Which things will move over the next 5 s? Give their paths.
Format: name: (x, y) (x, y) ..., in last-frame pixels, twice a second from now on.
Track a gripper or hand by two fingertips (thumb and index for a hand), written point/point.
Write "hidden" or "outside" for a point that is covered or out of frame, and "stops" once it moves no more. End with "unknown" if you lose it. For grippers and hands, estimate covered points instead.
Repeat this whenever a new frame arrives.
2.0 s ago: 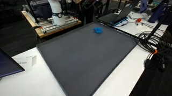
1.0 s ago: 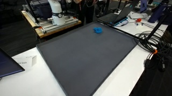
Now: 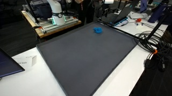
gripper: (101, 21)/(106, 17) (102, 22)/(107, 19) (102, 23)/(107, 20) (101, 21)/(106, 19) (102, 23)/(107, 21) (102, 26)/(106, 25) (101, 25)/(106, 24) (101, 26)/(104, 25) (100, 29)/(103, 27) (99, 32)/(101, 29) (98, 33)/(99, 30)

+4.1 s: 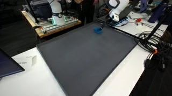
blue crumpled cloth: (98, 30) (98, 30) (97, 30) (98, 30) (101, 28) (103, 24) (101, 13) (96, 4) (96, 4) (97, 2) hidden
gripper: (100, 30)/(103, 28) (98, 32)/(100, 29) (97, 33)/(99, 30) (96, 32)/(97, 30) (98, 31)/(99, 31) (101, 26)/(101, 26) (99, 17)/(99, 17) (96, 8)/(96, 8) (95, 9)/(96, 9) (100, 0)/(100, 0) outside

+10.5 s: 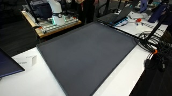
blue crumpled cloth: hidden hidden hidden hidden hidden hidden (100, 25) (91, 51) (91, 54) stops

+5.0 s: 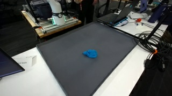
human hand on the right: (94, 2)/(93, 5) (94, 2)/(93, 4) (94, 1)/(95, 2) (93, 1)/(96, 3) (93, 2)/(96, 4) stops
gripper: outside (107, 2)/(115, 2) (101, 14)/(108, 14) (99, 23)/(105, 23) (100, 29)/(104, 29) (104, 31)/(106, 32) (103, 31)/(105, 32) (102, 33)/(103, 35) (104, 38)/(105, 40) (105, 40)/(106, 42) (103, 42)/(105, 43)

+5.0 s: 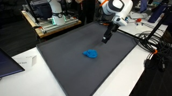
gripper: (103, 42)/(105, 43) (100, 40)/(103, 41) (98, 41)/(101, 41) (94, 41)/(97, 41) (92, 40)/(95, 39) (90, 40)/(93, 38) (87, 41)/(89, 37) (86, 40)/(88, 36) (84, 41)/(88, 37) (84, 44)/(88, 39) (80, 45)/(84, 37)

